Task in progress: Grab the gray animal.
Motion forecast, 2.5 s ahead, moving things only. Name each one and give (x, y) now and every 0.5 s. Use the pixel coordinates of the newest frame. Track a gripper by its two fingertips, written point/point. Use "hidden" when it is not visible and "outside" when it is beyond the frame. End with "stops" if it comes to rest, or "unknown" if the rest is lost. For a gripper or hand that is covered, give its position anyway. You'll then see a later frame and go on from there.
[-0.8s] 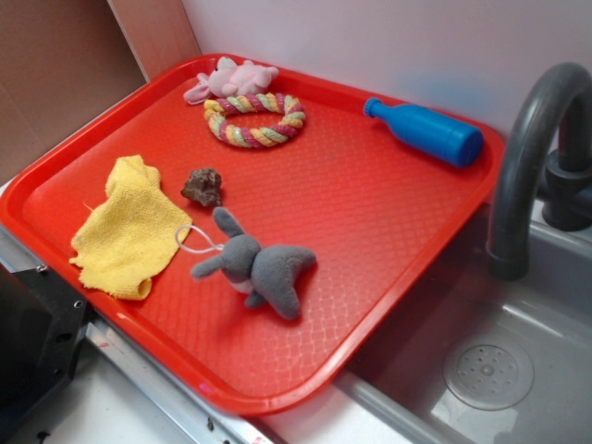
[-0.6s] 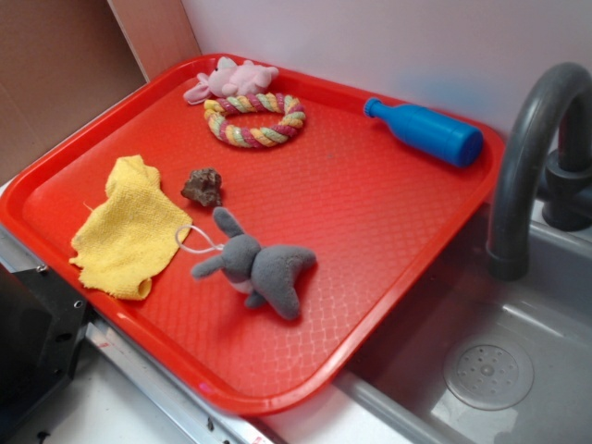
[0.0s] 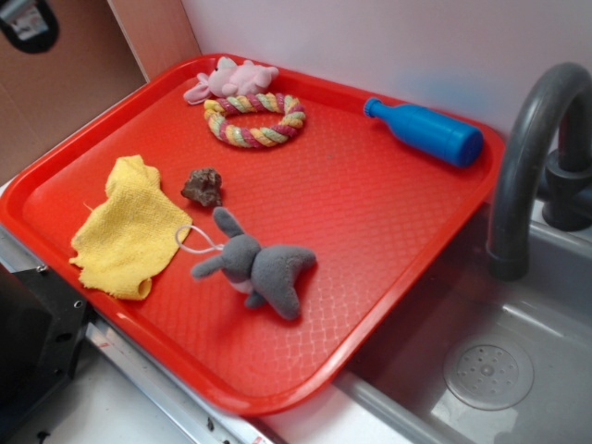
gray plush bunny: (260, 266) (260, 266) (260, 266) (260, 266) (250, 267) (237, 268)
robot's right gripper: (41, 2)/(57, 37) (204, 86)/(193, 140) (245, 142)/(237, 203) (273, 220)/(266, 286) (277, 269)/(261, 337) (260, 263)/(254, 317)

